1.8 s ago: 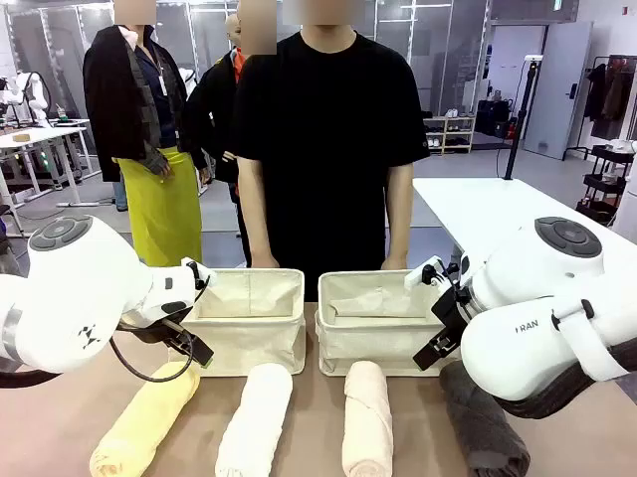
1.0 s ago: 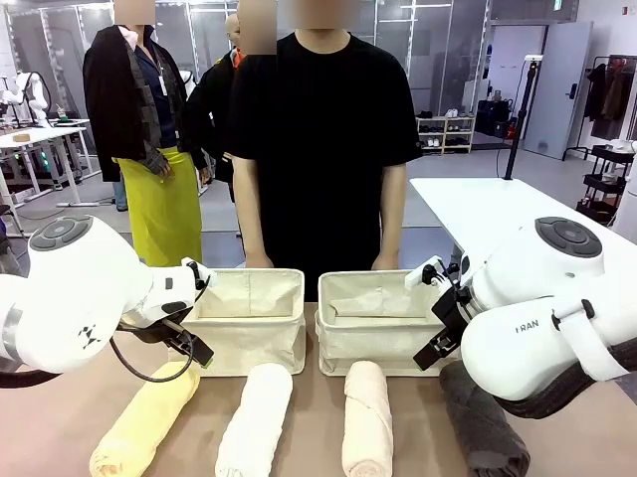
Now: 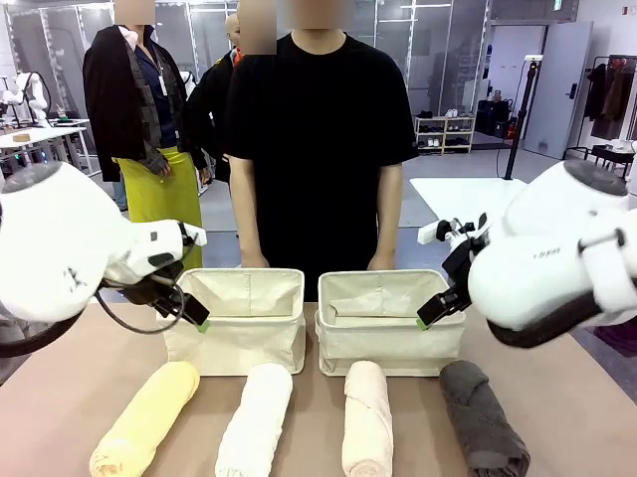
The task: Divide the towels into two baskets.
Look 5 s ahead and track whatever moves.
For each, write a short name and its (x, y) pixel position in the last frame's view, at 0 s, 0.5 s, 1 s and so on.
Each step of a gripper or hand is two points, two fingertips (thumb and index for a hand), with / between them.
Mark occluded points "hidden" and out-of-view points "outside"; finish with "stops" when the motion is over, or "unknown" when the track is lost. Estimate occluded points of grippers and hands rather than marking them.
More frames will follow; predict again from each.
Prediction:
hand on the left: (269, 283)/(261, 297) (269, 283)/(261, 297) (269, 283)/(261, 297) (269, 283)/(261, 297) (269, 283)/(261, 297) (268, 284)/(260, 298) (267, 284)/(259, 298) (276, 282)/(268, 297) (286, 278)/(278, 292) (283, 275)/(275, 289) (273, 275)/(265, 290)
hand on the right: (367, 283)/(375, 297) (367, 283)/(375, 297) (367, 283)/(375, 297) (367, 283)/(375, 297) (367, 283)/(375, 297) (368, 263)/(374, 277) (369, 243)/(373, 257) (376, 242)/(384, 260) (383, 248)/(396, 270) (382, 246)/(396, 268) (375, 245)/(392, 267)
robot's left gripper: (205, 326)/(171, 312) (160, 276)/(150, 292) (47, 269)/(46, 300) outside outside stops
robot's right gripper: (459, 307)/(423, 323) (475, 303)/(454, 287) (563, 303)/(556, 266) outside outside outside outside outside outside outside outside/(633, 253)

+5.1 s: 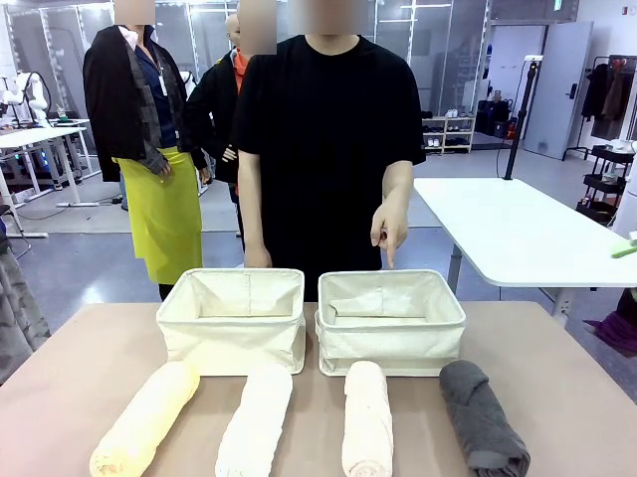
dark gray rolled towel: (484, 421) (484, 421) (484, 421) (484, 421) (484, 421) (486, 421) (488, 421) (500, 385) (493, 313) (489, 309) (463, 286)
robot's right gripper: (635, 293)/(613, 253) (566, 346)/(525, 323) (518, 356)/(471, 353) (496, 378)/(449, 384) (503, 389)/(455, 393) (500, 410)/(452, 411) (486, 419)/(457, 418) (483, 389)/(463, 390) (477, 312)/(462, 315) (469, 304)/(455, 307) (439, 282)/(431, 289)

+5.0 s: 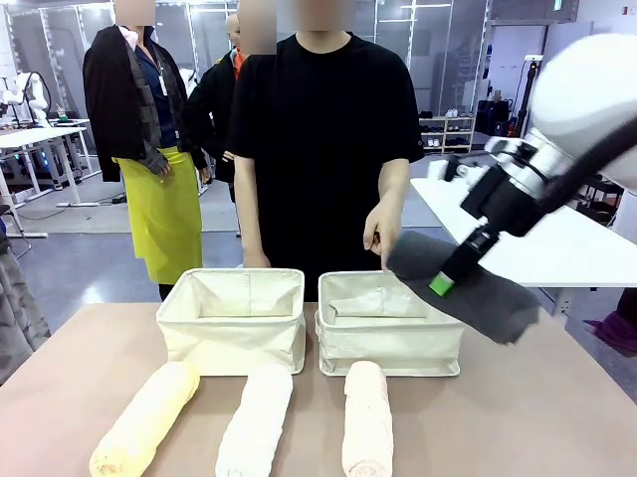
dark gray rolled towel: (463, 286) (392, 271) (382, 279) (381, 292) (384, 294) (379, 311) (375, 322) stops
hand on the right: (366, 248)/(384, 271) (365, 248)/(383, 271) (365, 248)/(383, 271) (373, 256)/(388, 277) (385, 274)/(396, 290) (387, 283)/(395, 297) (384, 284)/(392, 298) (386, 284)/(394, 298) (382, 284)/(390, 298) (378, 284)/(386, 298) (376, 284)/(384, 298)
robot's right gripper: (439, 282)/(431, 289) (369, 269)/(371, 279) (371, 282)/(375, 293) (369, 293)/(373, 304) (374, 288)/(379, 304) (379, 278)/(384, 299) (381, 272)/(386, 295) (379, 275)/(385, 297) (380, 274)/(385, 296) (421, 274)/(423, 279) (527, 280)/(517, 269)

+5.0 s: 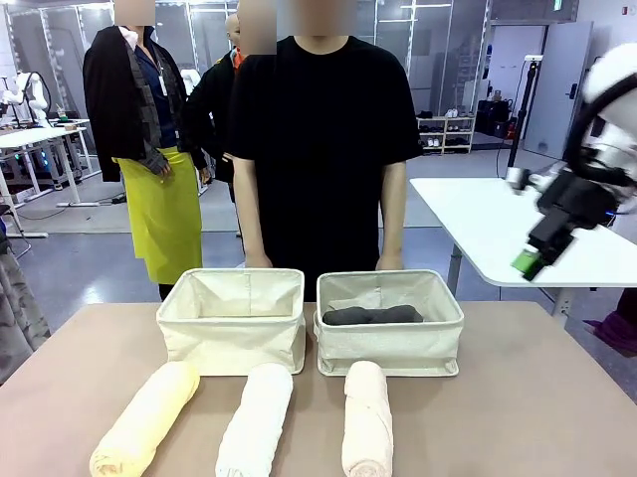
hand on the left: (272, 283)/(264, 297) (271, 283)/(263, 297) (273, 284)/(265, 298) (281, 284)/(273, 298) (296, 283)/(288, 297) (294, 283)/(286, 297) (292, 282)/(284, 296) (260, 281)/(252, 295) (264, 283)/(256, 297) (267, 280)/(259, 295) (270, 279)/(262, 294)
hand on the right: (376, 284)/(384, 298) (374, 284)/(382, 298) (375, 284)/(383, 298) (383, 271)/(391, 284) (399, 230)/(405, 242) (390, 239)/(401, 256) (381, 247)/(397, 270) (380, 248)/(397, 270) (372, 246)/(389, 269) stops
robot's right gripper: (527, 280)/(517, 269) (625, 321)/(610, 290) (635, 334)/(632, 295) outside/(634, 294) outside/(634, 294) outside/(634, 294) outside/(634, 294) (616, 327)/(612, 290) (544, 324)/(526, 293) (452, 356)/(407, 341) (413, 387)/(362, 386)

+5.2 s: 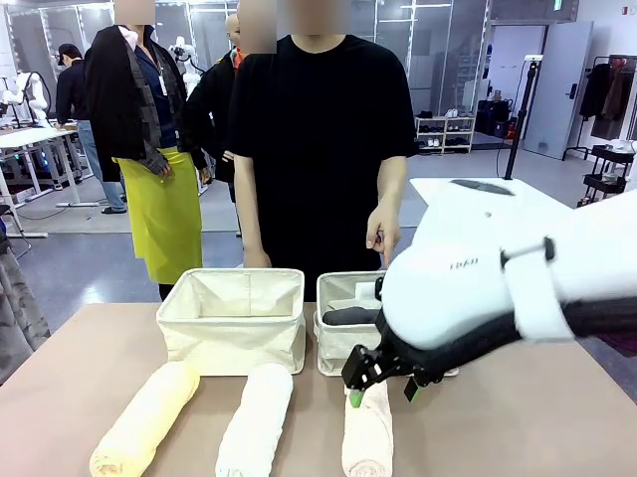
pale pink rolled towel: (367, 421) (366, 421) (366, 421) (367, 420) (367, 419) (373, 396) (392, 349) (406, 319) (400, 296) (376, 274) (382, 284)
robot's right gripper: (407, 400)/(355, 402) (403, 426)/(350, 432) (384, 423)/(331, 422) (391, 432)/(347, 431) (375, 429)/(356, 429) (379, 417)/(356, 419) (403, 340)/(384, 346) (412, 337)/(395, 344) (405, 301)/(396, 314) (385, 273)/(383, 285) (391, 282)/(390, 293)

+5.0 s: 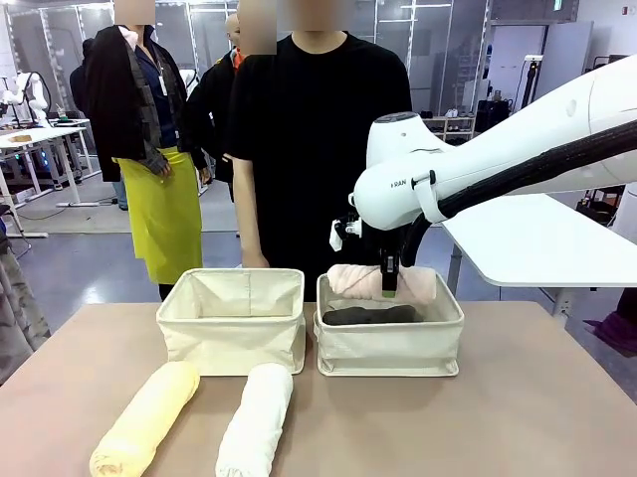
pale pink rolled towel: (382, 284) (380, 290) (394, 303) (390, 314) (390, 314) (390, 316) (390, 323) (386, 330) stops
hand on the left: (269, 281)/(261, 296) (269, 282)/(261, 296) (269, 282)/(261, 296) (260, 283)/(252, 297) (253, 284)/(245, 298) (254, 284)/(246, 298) (259, 284)/(251, 298) stops
hand on the right: (368, 249)/(384, 272) (378, 251)/(389, 273) (370, 279)/(381, 294) (370, 284)/(378, 298) (360, 284)/(368, 298) (362, 284)/(370, 298) (368, 284)/(376, 298) stops
robot's right gripper: (391, 282)/(390, 293) (389, 281)/(390, 303) (389, 278)/(390, 301) (389, 278)/(390, 301) (389, 278)/(390, 301) (389, 278)/(390, 301) (426, 263)/(421, 285) (511, 293)/(497, 297) (593, 306)/(580, 280) outside outside

